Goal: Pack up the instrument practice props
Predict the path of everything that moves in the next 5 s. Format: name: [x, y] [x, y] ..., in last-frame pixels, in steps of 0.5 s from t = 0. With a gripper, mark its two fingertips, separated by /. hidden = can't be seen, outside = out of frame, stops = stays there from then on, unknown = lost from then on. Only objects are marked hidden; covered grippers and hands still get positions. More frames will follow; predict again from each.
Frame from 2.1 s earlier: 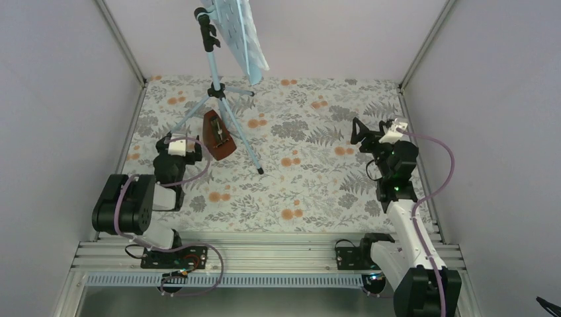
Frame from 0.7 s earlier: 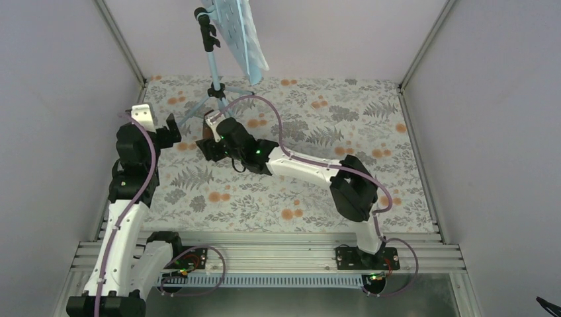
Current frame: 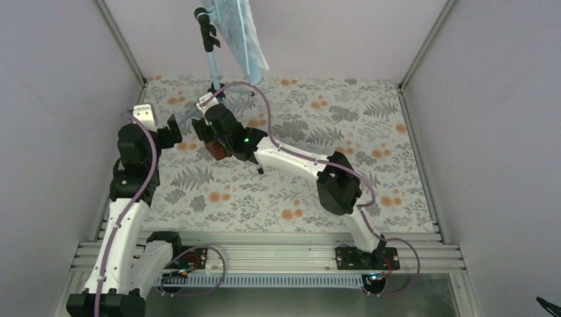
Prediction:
brown wooden metronome: [218, 137] [218, 137] [217, 137] [214, 148] [225, 173] [251, 183] [255, 185] [257, 184] [264, 184] [273, 185] [277, 189]
robot's left gripper: [139, 120]/[173, 116] [138, 120]/[172, 115] [139, 120]/[173, 116] [140, 120]/[174, 116] [143, 120]/[177, 116] [157, 120]/[189, 119] [196, 140]/[216, 138] [225, 190]/[237, 187] [239, 184]/[251, 183] [248, 181]/[258, 181] [261, 178]/[269, 178]
robot's right gripper: [195, 119]/[213, 110] [203, 123]/[218, 114] [200, 123]/[216, 113] [196, 132]/[207, 123] [210, 159]/[223, 151] [242, 168]/[264, 160] [290, 137]/[319, 133] [292, 177]/[315, 176] [290, 179]/[312, 177] [292, 185]/[303, 184] [291, 195]/[297, 195]

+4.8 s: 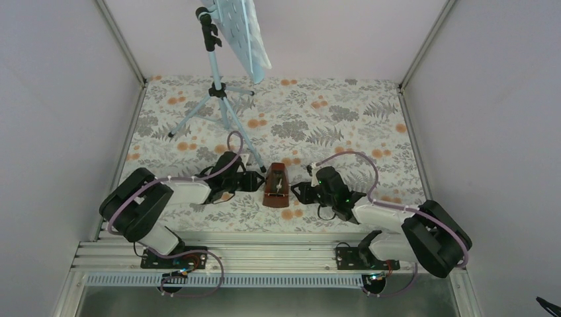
robot's left gripper: [256, 179]/[264, 180] [261, 177]/[272, 178] [242, 126]/[264, 133] [233, 101]/[256, 119] [229, 105]/[254, 124] stops
robot's right gripper: [291, 189]/[298, 188] [289, 200]/[296, 200] [292, 189]/[309, 179] [279, 195]/[292, 171] [272, 192]/[285, 167] [274, 183]/[291, 161] [276, 179]/[293, 160] [277, 179]/[294, 160] stops

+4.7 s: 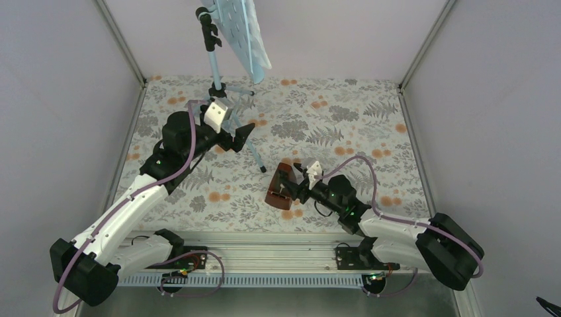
robot's left gripper: [230, 105]/[254, 125] [230, 105]/[254, 125] [230, 106]/[254, 125] [231, 106]/[255, 126] [241, 111]/[262, 132] [269, 134]/[281, 152] [276, 142]/[285, 155] [278, 145]/[285, 156] [280, 147]/[285, 156] [281, 150]/[285, 157] [283, 152]/[286, 158]

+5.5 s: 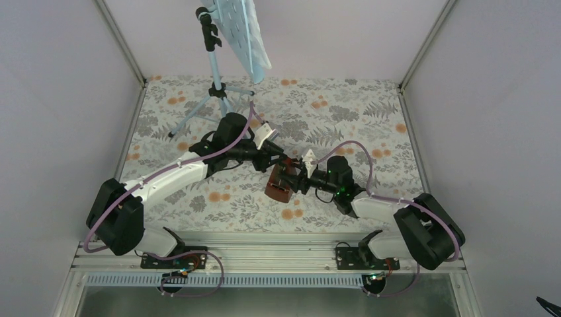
brown wooden metronome: [281, 180] [280, 179] [280, 176] [280, 174] [281, 172] [281, 171] stops
robot's left gripper: [283, 152]/[286, 157] [284, 152]/[287, 157] [285, 152]/[288, 157] [286, 153]/[289, 158] [286, 153]/[289, 158] [286, 153]/[288, 157] [285, 153]/[288, 157] [286, 153]/[288, 158] [284, 150]/[288, 156] [265, 157]/[276, 169] [264, 162]/[276, 178]
robot's right gripper: [279, 174]/[288, 161] [279, 173]/[288, 161] [278, 167]/[287, 156] [277, 167]/[288, 155] [276, 166]/[288, 153] [277, 164]/[288, 153] [279, 164]/[290, 153] [280, 160]/[291, 151] stops

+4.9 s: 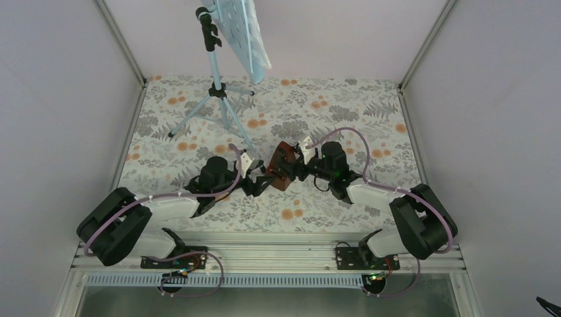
robot's left gripper: [264, 162]/[275, 178] [267, 163]/[279, 180] [270, 161]/[287, 180] [273, 162]/[291, 180] [275, 162]/[292, 179] [275, 162]/[291, 179] [274, 162]/[290, 179] [273, 164]/[289, 182] [268, 156]/[286, 176] [265, 160]/[281, 178] [270, 158]/[283, 170]
robot's right gripper: [277, 163]/[292, 148] [277, 158]/[291, 145] [278, 158]/[289, 146] [278, 158]/[290, 147] [279, 158]/[290, 147] [279, 157]/[290, 147] [278, 156]/[289, 145] [277, 158]/[293, 144] [288, 161]/[306, 141] [299, 156]/[321, 145] [302, 157]/[325, 149]

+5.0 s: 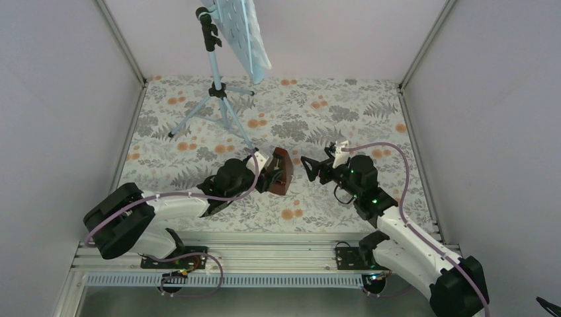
robot's left gripper: [270, 158]/[283, 170] [271, 159]/[280, 168] [263, 151]/[281, 167] [221, 101]/[245, 113] [209, 116]/[235, 127] [209, 119]/[235, 131] [209, 119]/[235, 131] [209, 119]/[235, 132] [209, 119]/[235, 132] [209, 119]/[235, 132] [215, 121]/[240, 135]
robot's right gripper: [302, 157]/[325, 149] [303, 158]/[326, 150] [307, 155]/[331, 151] [325, 131]/[347, 139] [327, 124]/[346, 130] [332, 120]/[346, 125] [332, 119]/[348, 125] [337, 111]/[353, 118] [341, 118]/[350, 121] [342, 133]/[344, 133] [334, 156]/[335, 156]

